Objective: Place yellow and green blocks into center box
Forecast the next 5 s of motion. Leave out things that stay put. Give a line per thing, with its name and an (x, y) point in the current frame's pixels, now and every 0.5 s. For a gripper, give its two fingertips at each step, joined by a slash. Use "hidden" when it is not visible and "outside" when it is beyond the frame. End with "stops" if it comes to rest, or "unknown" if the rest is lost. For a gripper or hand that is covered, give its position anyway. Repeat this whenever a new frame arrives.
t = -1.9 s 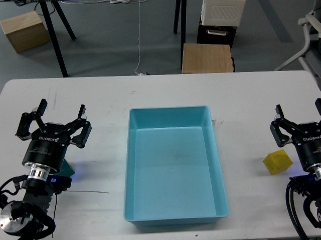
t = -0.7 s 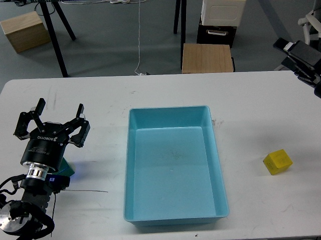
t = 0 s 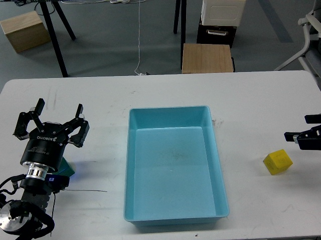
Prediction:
yellow block: (278, 162) (278, 162) (278, 162) (278, 162) (274, 154) (268, 111) (252, 80) (191, 125) (169, 153) (172, 169) (174, 172)
robot's left gripper: (46, 101)/(82, 106) (45, 100)/(80, 106) (44, 100)/(80, 105) (44, 100)/(80, 106) (44, 101)/(79, 106) (43, 102)/(78, 108) (41, 102)/(77, 107) (39, 101)/(75, 106) (32, 97)/(69, 101) (29, 95)/(66, 100) (11, 80)/(52, 89)
robot's right gripper: (287, 136)/(306, 121) (293, 163)/(312, 150) (285, 165)/(304, 153) (272, 161)/(290, 151) (267, 163)/(277, 157) (278, 121)/(278, 121) (249, 77)/(249, 77) (189, 116)/(189, 116) (165, 153)/(165, 152) (167, 175)/(168, 148) (171, 123)/(181, 98)

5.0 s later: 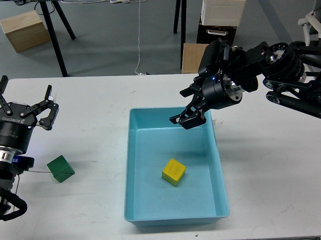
green block: (61, 169) (61, 169) (61, 169) (61, 169) (61, 169) (61, 169) (61, 169) (60, 167) (61, 127) (95, 103) (140, 129)
robot's left gripper: (11, 79)/(51, 88) outside (22, 60)/(3, 59) (53, 138)/(35, 113) (62, 161)/(46, 138) (71, 166)/(55, 146) (72, 167)/(57, 149) (66, 164)/(60, 157) (64, 130)/(62, 127) (109, 94)/(107, 90) (182, 123)/(181, 117)
robot's right gripper: (172, 121)/(181, 96) (148, 46)/(165, 35) (208, 12)/(215, 20) (279, 49)/(276, 59) outside outside outside outside outside outside outside

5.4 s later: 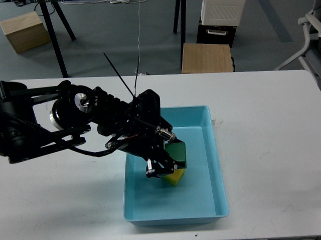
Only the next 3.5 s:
green block: (175, 155) (175, 162) (177, 166) stops
robot's left gripper: (184, 153)/(184, 147) (183, 157)/(181, 147) (185, 171)/(182, 151) (182, 168)/(176, 138) (201, 110)/(186, 89) (89, 34)/(105, 57) (14, 69)/(53, 87) (22, 102)/(61, 113)
robot's right gripper: outside outside outside outside outside outside outside/(318, 81) outside/(306, 97)

